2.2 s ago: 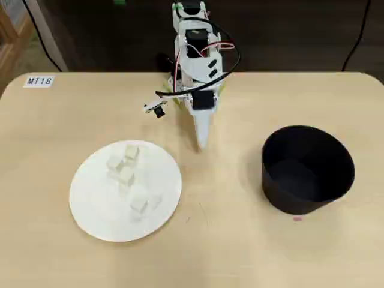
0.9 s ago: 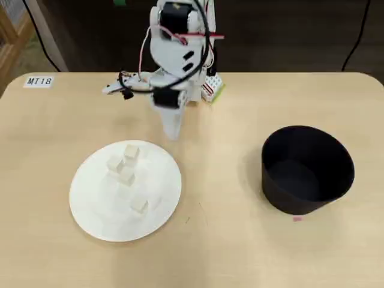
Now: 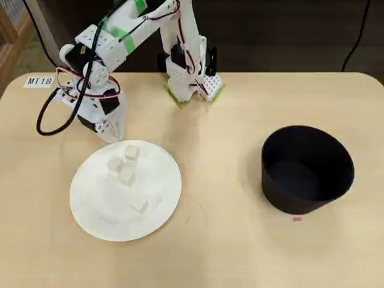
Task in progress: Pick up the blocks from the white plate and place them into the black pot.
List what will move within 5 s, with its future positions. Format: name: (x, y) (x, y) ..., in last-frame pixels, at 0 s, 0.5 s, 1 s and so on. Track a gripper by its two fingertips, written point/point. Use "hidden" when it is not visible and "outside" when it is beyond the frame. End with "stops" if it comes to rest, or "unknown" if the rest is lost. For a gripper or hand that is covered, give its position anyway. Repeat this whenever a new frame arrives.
small white cube: (115, 164) (115, 164) (116, 165) (113, 167) (173, 164) (274, 157) (307, 165) (300, 173) (280, 178) stops
gripper: (118, 137)/(115, 141) (114, 151)/(98, 170) (118, 161)/(103, 182) (118, 167)/(112, 174) (110, 173)/(102, 177) (287, 156)/(292, 157) (316, 166)/(324, 166) (293, 167)/(296, 168) (158, 147)/(158, 147) (128, 152)/(127, 153) (123, 161)/(107, 186)

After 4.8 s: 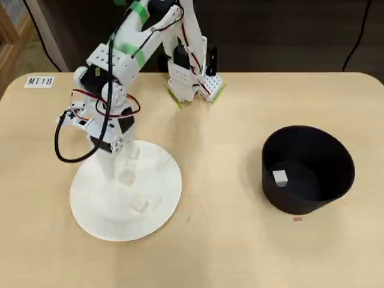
small white cube: (126, 176) (127, 177) (127, 177) (149, 174) (282, 158) (310, 182) (309, 191) stops
gripper: (125, 156)/(111, 176) (131, 167)/(118, 192) (130, 175)/(125, 183) (141, 174)/(136, 180) (300, 152)/(309, 153) (312, 162)/(329, 164) (260, 152)/(261, 152) (163, 137)/(163, 137) (139, 134)/(139, 134) (136, 139)/(131, 163) (135, 143)/(126, 170)

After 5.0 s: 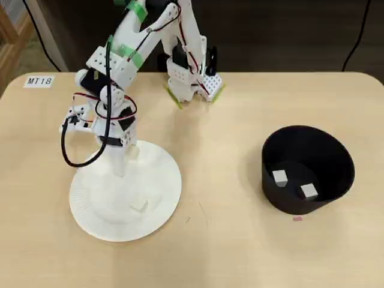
small white cube: (308, 192) (308, 192) (308, 192) (308, 192) (308, 192) (298, 196) (293, 198) stops
small white cube: (131, 152) (131, 155) (134, 166) (289, 144) (322, 162) (308, 177) (301, 182) stops
gripper: (135, 143)/(126, 170) (137, 150)/(134, 158) (136, 166)/(132, 173) (304, 145)/(311, 146) (326, 164)/(336, 166) (271, 160)/(272, 161) (163, 145)/(163, 145) (142, 175)/(142, 175) (143, 180)/(137, 188) (147, 179)/(130, 203) (146, 187)/(129, 213)

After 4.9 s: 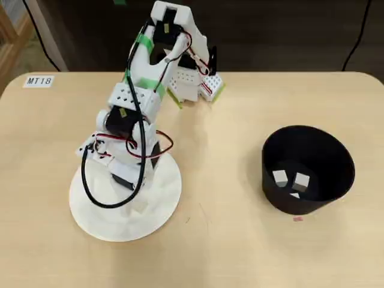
small white cube: (139, 205) (143, 199) (140, 220) (208, 210) (275, 199) (313, 193) (308, 191) stops
gripper: (146, 186)/(128, 212) (144, 196)/(138, 203) (137, 219)/(133, 227) (289, 171)/(298, 173) (298, 163)/(307, 164) (303, 158)/(313, 160) (207, 139)/(207, 139) (191, 140)/(191, 140) (191, 145)/(191, 145) stops

